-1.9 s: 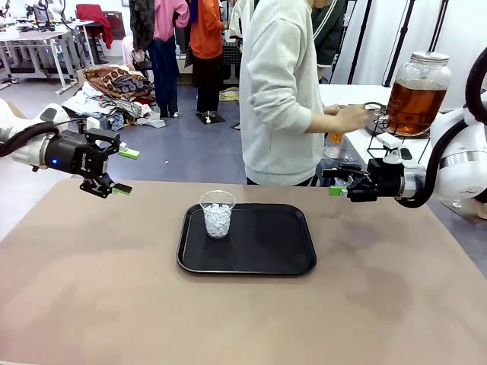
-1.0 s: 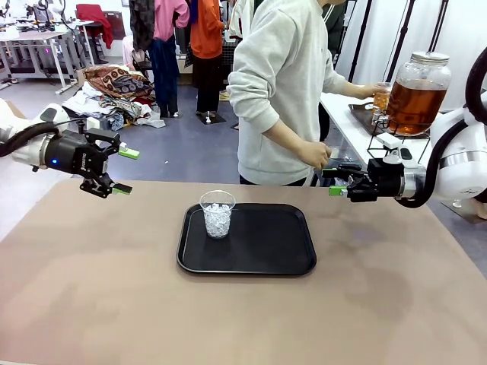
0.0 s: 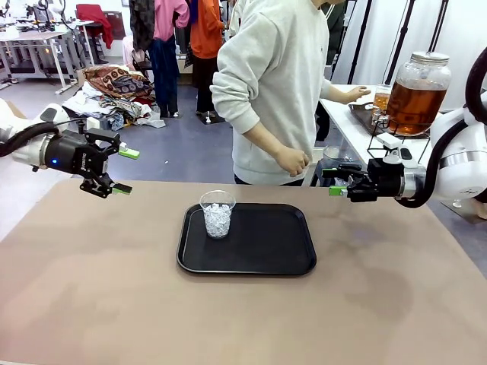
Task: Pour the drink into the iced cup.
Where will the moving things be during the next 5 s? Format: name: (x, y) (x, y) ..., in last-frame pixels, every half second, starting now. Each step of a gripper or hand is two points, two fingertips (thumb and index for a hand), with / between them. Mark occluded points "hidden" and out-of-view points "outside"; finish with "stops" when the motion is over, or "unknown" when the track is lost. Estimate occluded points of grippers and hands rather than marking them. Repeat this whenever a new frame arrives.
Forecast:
hand on the left: (309, 160)/(305, 167) (283, 163)/(279, 169) (240, 166)/(236, 171) (217, 166)/(215, 172) (216, 174)/(213, 180) (224, 178)/(219, 183) (221, 179)/(217, 183) (221, 179)/(216, 183) (219, 178)/(215, 183) (214, 178)/(210, 183) (208, 178)/(204, 183)
hand on the right: (363, 93)/(371, 91) (323, 132)/(328, 138) (303, 143)/(307, 150) (296, 150)/(301, 157) (292, 169)/(297, 176) (301, 181)/(306, 185) (299, 176)/(298, 183) (256, 149)/(240, 156) (234, 169)/(216, 187) (233, 171)/(216, 189) (233, 173)/(216, 191)

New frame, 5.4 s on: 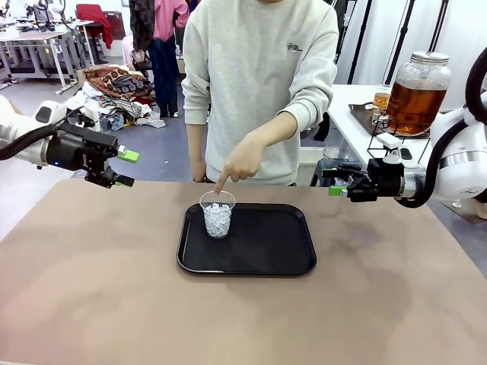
hand on the right: (232, 174)/(216, 193) (232, 174)/(216, 193) (231, 174)/(216, 193) (232, 174)/(217, 193) (232, 174)/(218, 193) (233, 174)/(218, 193) (233, 174)/(219, 193) (234, 174)/(220, 193) (234, 171)/(220, 190) (257, 150)/(245, 158) (291, 174)/(292, 179)
robot's left gripper: (137, 160)/(134, 182) (136, 168)/(137, 181) (136, 169)/(137, 181) (147, 176)/(153, 174) (159, 190)/(164, 177) (161, 191)/(165, 178) (162, 195)/(166, 179) (175, 205)/(178, 184) (181, 210)/(183, 191) (181, 210)/(182, 190) (185, 217)/(187, 197)

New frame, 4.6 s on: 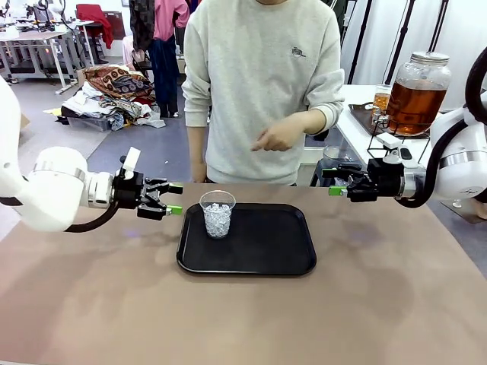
hand on the right: (263, 145)/(252, 150) (298, 181)/(302, 186) (296, 182)/(301, 187) stops
robot's left gripper: (182, 211)/(183, 191) (186, 218)/(188, 198) (194, 223)/(195, 203) (199, 225)/(200, 206) (203, 224)/(204, 205) (207, 226)/(208, 207) (212, 227)/(213, 208) (216, 227)/(217, 208) (219, 226)/(219, 206) (222, 225)/(222, 206) (226, 221)/(225, 209)

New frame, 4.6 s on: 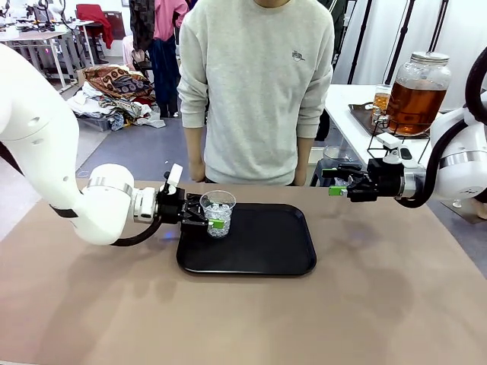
clear plastic cup with ice: (218, 214) (221, 203) (225, 192) (237, 163) (236, 162) stops
hand on the left: (205, 178)/(200, 182) (204, 178)/(200, 182) (204, 178)/(199, 182) (202, 178)/(198, 182) (227, 152)/(215, 151) (251, 126)/(233, 120) (265, 127)/(231, 123) (260, 136)/(229, 136) (256, 143)/(228, 146) stops
hand on the right: (294, 183)/(298, 187) (294, 183)/(298, 187) (294, 183)/(298, 187) (294, 183)/(299, 187) (296, 183)/(301, 187) (298, 183)/(303, 187) (301, 183)/(306, 187) (306, 183)/(311, 187) stops
robot's left gripper: (223, 225)/(223, 207) (226, 220)/(225, 208) (230, 200)/(230, 188) (241, 170)/(239, 161) (242, 165)/(240, 155) stops

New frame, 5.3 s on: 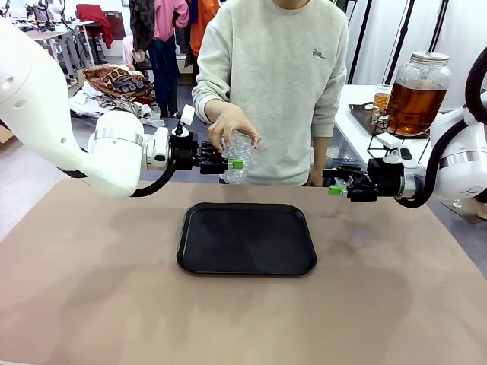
clear plastic cup with ice: (236, 159) (234, 157) (234, 157) (234, 157) (230, 156) (236, 155) (288, 141) (321, 134) (343, 134) (358, 138) (366, 137)
hand on the left: (256, 143)/(228, 146) (253, 141)/(223, 143) (253, 141)/(224, 143) (253, 141)/(225, 143) (250, 141)/(222, 144) (253, 140)/(233, 143) (302, 129)/(296, 136) (339, 118)/(343, 121) (374, 105)/(382, 99) (382, 105)/(389, 98) (383, 106)/(389, 100)
hand on the right: (308, 182)/(314, 187) (308, 182)/(313, 187) (307, 182)/(312, 187) (305, 182)/(311, 187) (302, 183)/(308, 187) (299, 182)/(305, 186) (306, 148)/(311, 155) (320, 132)/(333, 134) (337, 130)/(353, 126) (353, 137)/(365, 131) (361, 138)/(372, 131)
robot's left gripper: (242, 165)/(240, 155) (236, 168)/(233, 152) (207, 177)/(209, 160) (174, 190)/(177, 172) stops

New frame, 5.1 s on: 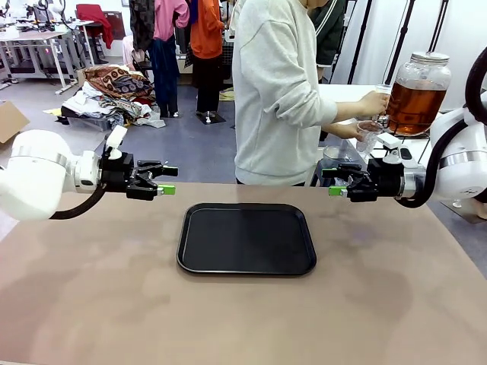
clear plastic cup with ice: (367, 137) (367, 136) (367, 136) (367, 136) (367, 136) (366, 136) (366, 137) (363, 137) (366, 127) (372, 110) (380, 107)
hand on the left: (383, 106)/(390, 100) (385, 105)/(391, 100) (387, 104)/(392, 100) (387, 104)/(392, 100) (386, 104)/(392, 100) (385, 105)/(391, 100) (384, 106)/(390, 100) (381, 106)/(388, 99) (363, 119)/(368, 116) (336, 140)/(337, 145) (320, 152)/(318, 160)
hand on the right: (362, 138)/(373, 131) (362, 137)/(373, 130) (362, 137)/(373, 130) (361, 136)/(372, 130) (361, 135)/(372, 130) (360, 135)/(372, 130) (360, 135)/(371, 130) (357, 135)/(369, 130) (362, 125)/(373, 118) (372, 108)/(382, 100) (378, 109)/(388, 99)

